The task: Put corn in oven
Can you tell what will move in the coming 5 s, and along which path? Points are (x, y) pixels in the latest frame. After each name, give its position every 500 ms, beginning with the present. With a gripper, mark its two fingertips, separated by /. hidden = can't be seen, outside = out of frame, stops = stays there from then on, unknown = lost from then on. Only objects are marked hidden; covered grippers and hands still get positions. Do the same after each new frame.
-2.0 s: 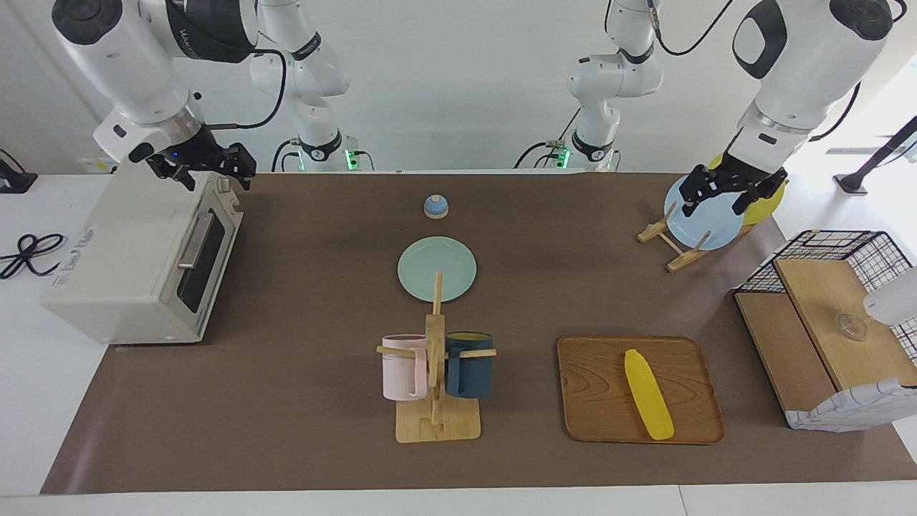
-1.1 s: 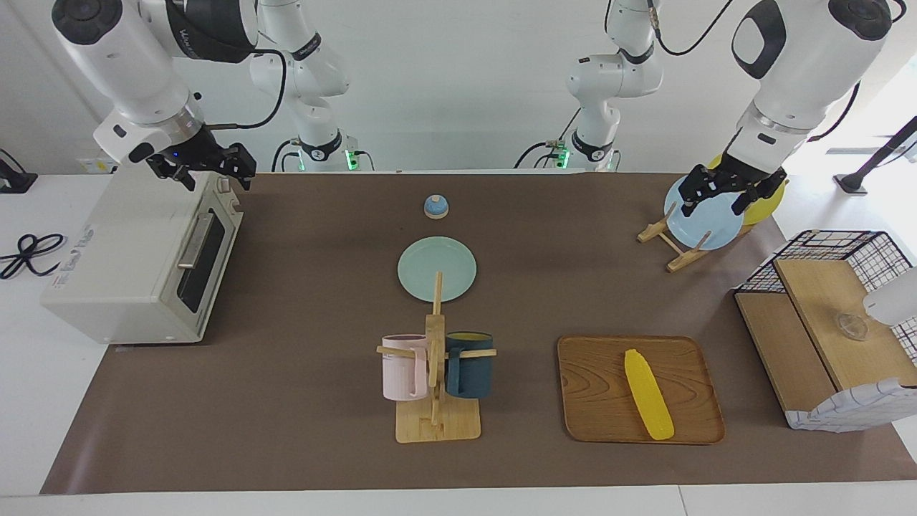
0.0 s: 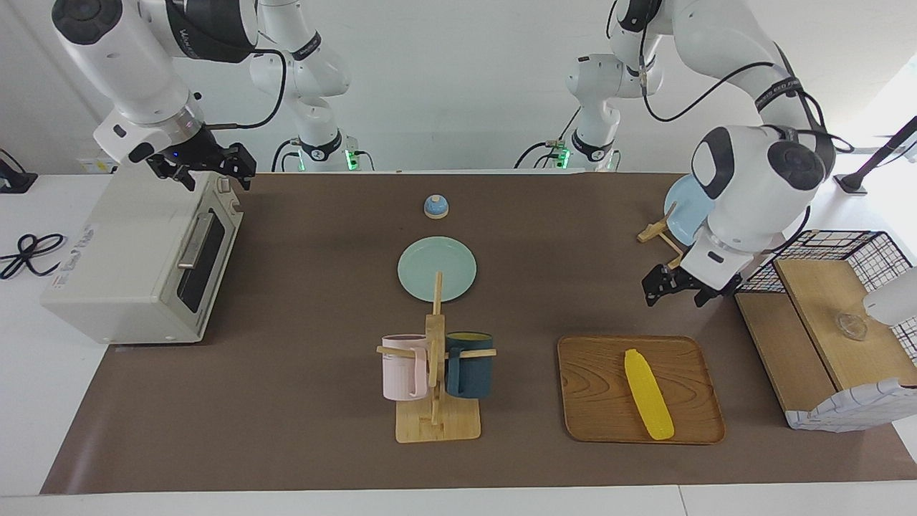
yellow corn cob: (649, 394) (649, 394) (649, 394) (649, 395) (648, 393) (619, 326) (500, 275) (445, 264) (437, 265) stops
robot's left gripper: (653, 305)/(698, 305) (637, 370)/(681, 370) (633, 388)/(676, 390) (635, 399)/(668, 400) (637, 398)/(663, 399) (607, 332)/(633, 330) (487, 275)/(511, 275) (431, 268)/(454, 270) (425, 268)/(447, 270) (433, 265)/(470, 268) (538, 265)/(580, 261)
robot's right gripper: (193, 186)/(244, 186) (193, 186)/(244, 186) (193, 186)/(244, 186) (193, 186)/(244, 186) (193, 186)/(244, 186) (193, 186)/(244, 186) (193, 186)/(244, 186) (193, 186)/(244, 186) (193, 186)/(244, 185) (184, 190)/(230, 191) (194, 222)/(199, 222)

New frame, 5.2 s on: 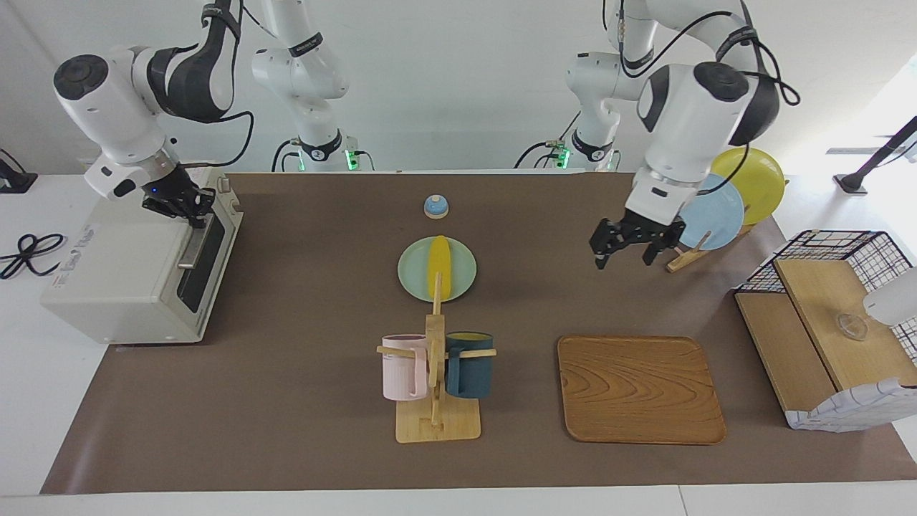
oven door with glass window: (203, 262) (209, 262) (217, 261) (229, 266) (241, 274) (248, 280) stops
robot's left gripper: (599, 267)/(642, 263) (674, 236)/(720, 235) (674, 215)/(720, 214) (687, 206)/(732, 204) (687, 212)/(732, 210) (687, 214)/(732, 212) (692, 216)/(738, 213) (692, 200)/(738, 197) stops
robot's right gripper: (198, 224)/(198, 224) (199, 225)/(199, 225) (232, 235)/(232, 235) (258, 248)/(259, 248) (283, 271)/(284, 271) (289, 278)/(290, 277) (292, 280)/(293, 280) (344, 275)/(344, 275) (424, 249)/(424, 249) (467, 257)/(486, 259) (470, 271)/(480, 272)

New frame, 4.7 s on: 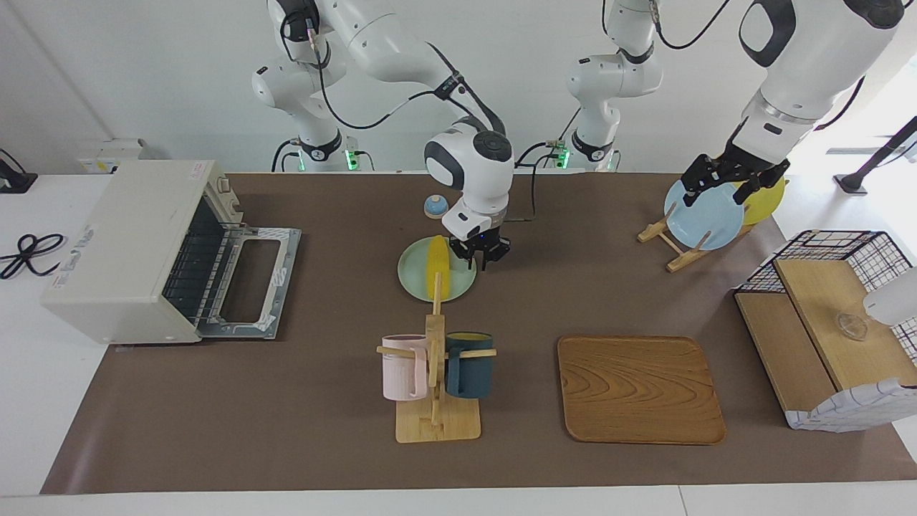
yellow corn cob: (438, 267) (437, 266) (426, 266) (376, 266) (303, 261) (248, 258) (215, 260) (195, 263) (197, 262) (206, 261) (206, 261)
light green plate: (437, 268) (436, 268) (426, 267) (378, 267) (308, 263) (253, 259) (221, 262) (203, 265) stops
robot's right gripper: (470, 269)/(482, 270) (469, 271)/(479, 272) (464, 268)/(467, 268) (415, 269)/(416, 269) (347, 264)/(348, 264) (285, 249)/(286, 249) (265, 259)/(266, 259) (244, 257)/(245, 257) (231, 259)/(240, 259) (238, 260)/(253, 260) (271, 259)/(280, 259)

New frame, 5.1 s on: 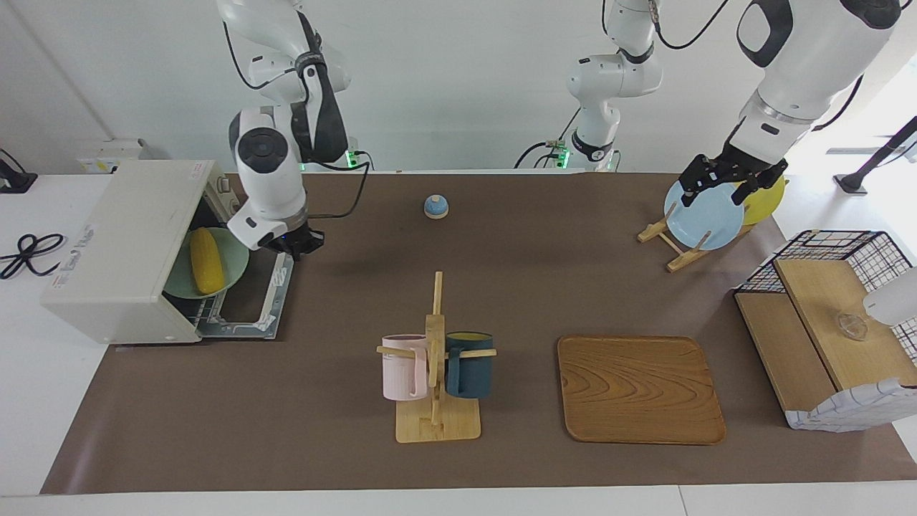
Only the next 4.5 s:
yellow corn cob: (206, 261) (206, 261) (206, 261) (206, 261) (199, 258) (179, 259) hidden hidden hidden hidden
light green plate: (205, 262) (205, 262) (205, 262) (205, 262) (199, 261) (179, 260) hidden hidden hidden hidden
oven door with glass window: (251, 282) (251, 282) (251, 282) (251, 282) (247, 277) (224, 265) (208, 262) stops
robot's right gripper: (296, 259)/(298, 259) (310, 263)/(310, 263) (304, 258)/(305, 258) (300, 258)/(300, 258) (294, 252)/(294, 252) (245, 231)/(245, 231) (210, 221)/(210, 221) (198, 215)/(198, 215) (219, 197)/(220, 197) (210, 193)/(237, 191)

